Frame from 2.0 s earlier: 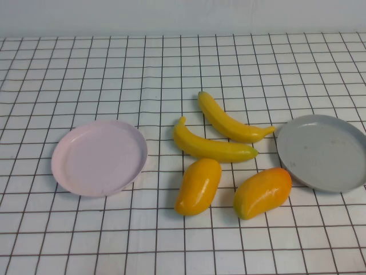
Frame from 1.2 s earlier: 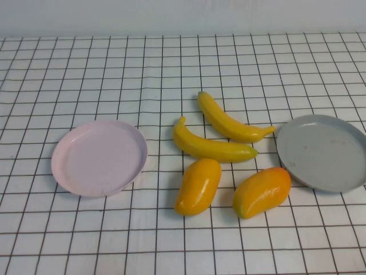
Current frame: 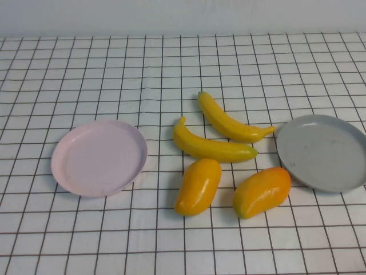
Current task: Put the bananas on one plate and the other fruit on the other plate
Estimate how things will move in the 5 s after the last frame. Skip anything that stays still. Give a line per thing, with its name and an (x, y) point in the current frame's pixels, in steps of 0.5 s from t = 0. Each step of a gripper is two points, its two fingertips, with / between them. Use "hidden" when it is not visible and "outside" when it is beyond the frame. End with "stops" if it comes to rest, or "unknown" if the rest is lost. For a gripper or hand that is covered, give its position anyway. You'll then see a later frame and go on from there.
yellow mango: (198, 187) (198, 187) (198, 187) (198, 187) (188, 172) (175, 154) (78, 146) (77, 132) (78, 135) (79, 139) (80, 145)
robot's left gripper: outside (9, 223)/(9, 223) (64, 192)/(66, 193) (168, 158)/(200, 181) (186, 173)/(214, 196) (167, 144)/(191, 162) (69, 134)/(96, 143) (66, 123)/(94, 133) (72, 128)/(101, 136) (66, 127)/(95, 136) (70, 135)/(105, 145)

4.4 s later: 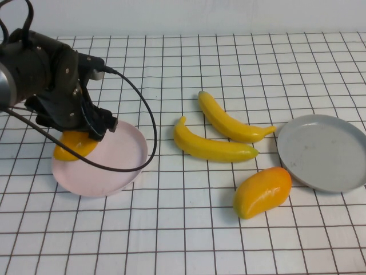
yellow mango: (79, 137) (80, 144) (81, 150) stops
orange mango with green tip: (262, 192) (262, 192) (262, 192) (266, 190) (272, 187) (277, 191) (196, 157) (125, 137) (115, 155) stops
robot's left gripper: (68, 128)/(98, 136) (65, 131)/(100, 141) (167, 125)/(192, 153) (241, 162)/(259, 195) (259, 171)/(279, 202) (268, 191)/(282, 219) (194, 130)/(213, 149) (116, 140)/(140, 151) (109, 110)/(137, 124) (96, 86)/(97, 87) outside

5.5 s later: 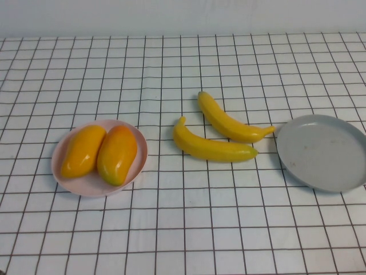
robot's right gripper: outside outside outside outside outside outside outside outside outside (349, 155)/(349, 155) (260, 154)/(270, 136)

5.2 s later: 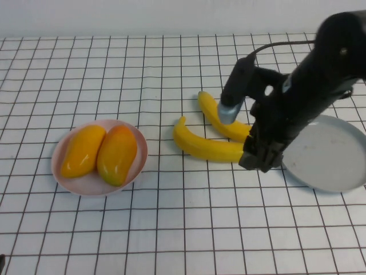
yellow banana: (210, 146) (212, 145) (217, 143) (306, 115) (322, 141) (331, 157) stops
yellow banana: (230, 123) (230, 123) (230, 123) (230, 123) (230, 123) (230, 123) (231, 123) (233, 113) (270, 107) (338, 125) (334, 127)
robot's right gripper: (245, 162)/(255, 138) (206, 160)/(214, 139) (204, 155)/(210, 142) (280, 120)/(295, 110) (318, 156)/(334, 149) (300, 131)/(325, 121) (223, 126)/(239, 106) (220, 133)/(230, 122) (274, 87)/(288, 80) (323, 132)/(338, 127) (318, 131)/(333, 127)

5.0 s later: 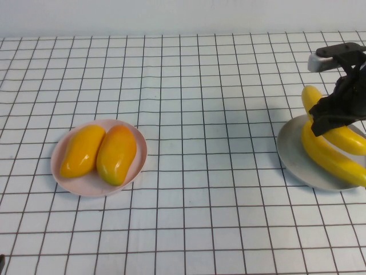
yellow banana: (329, 156) (329, 156) (329, 156) (329, 156) (327, 156) (312, 154) stops
yellow banana: (334, 127) (281, 140) (311, 140) (342, 140) (360, 140) (333, 137) (331, 142) stops
robot's right gripper: (318, 131)/(333, 127) (269, 144)/(280, 139) (227, 139)/(236, 133) (355, 160)/outside (350, 158)/outside (317, 142)/(333, 138) (333, 113)/(335, 112) outside outside outside outside

